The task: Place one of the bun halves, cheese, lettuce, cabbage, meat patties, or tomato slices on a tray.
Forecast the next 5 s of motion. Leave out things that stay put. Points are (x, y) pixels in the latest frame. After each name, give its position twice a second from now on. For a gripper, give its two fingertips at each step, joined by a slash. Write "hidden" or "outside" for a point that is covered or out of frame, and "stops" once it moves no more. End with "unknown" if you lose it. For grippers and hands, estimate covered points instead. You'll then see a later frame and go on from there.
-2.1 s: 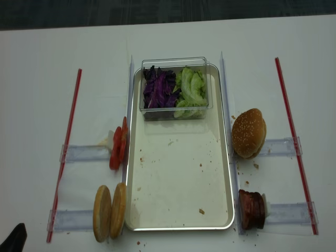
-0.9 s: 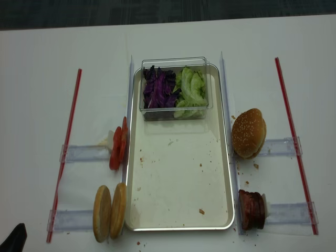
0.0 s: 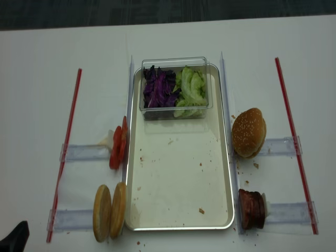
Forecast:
black robot gripper: (27, 222)/(23, 221) (29, 222)/(25, 221) (39, 224)/(16, 226) (40, 220)/(7, 222) (43, 217)/(13, 219) (50, 214)/(20, 217) (59, 207)/(29, 210) (68, 200)/(39, 203) (97, 199)/(70, 201) (124, 205)/(99, 206) (130, 208)/(107, 207)

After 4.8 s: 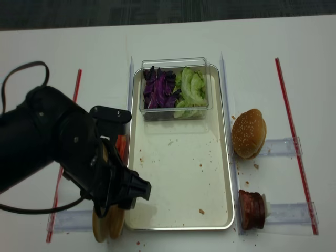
plain bun half: (118, 211) (118, 211) (115, 211) (111, 210) (112, 204) (120, 185) (126, 176) (145, 170) (163, 164) (177, 162) (180, 172)
black robot gripper: (130, 207)/(107, 207) (130, 209)/(107, 207) (123, 211)/(106, 209) (113, 213)/(106, 212) (113, 206)/(107, 205) (117, 184)/(110, 184) (122, 176)/(114, 177) (140, 169)/(133, 171) (157, 161)/(152, 166) (171, 158)/(167, 165) (174, 166)/(169, 173)

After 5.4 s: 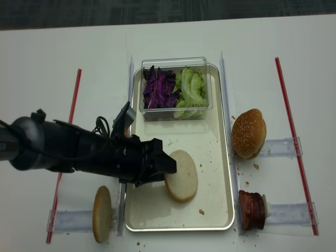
black robot gripper: (176, 166)/(169, 175) (178, 166)/(162, 177) (157, 161)/(139, 167) (137, 156)/(115, 156) (115, 150)/(92, 147) (92, 142)/(68, 141) (73, 140)/(48, 139) (66, 160)/(41, 159) (62, 191)/(36, 190) (56, 199)/(30, 200) (53, 208)/(24, 208)

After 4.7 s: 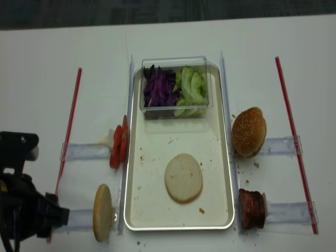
black robot gripper: (55, 202)/(27, 204) (51, 211)/(23, 210) (47, 218)/(16, 217) (41, 222)/(13, 221) (35, 223)/(17, 222) (28, 225)/(21, 224) (25, 225)/(21, 224) (23, 225)/(19, 224) (19, 225)/(16, 224) stops

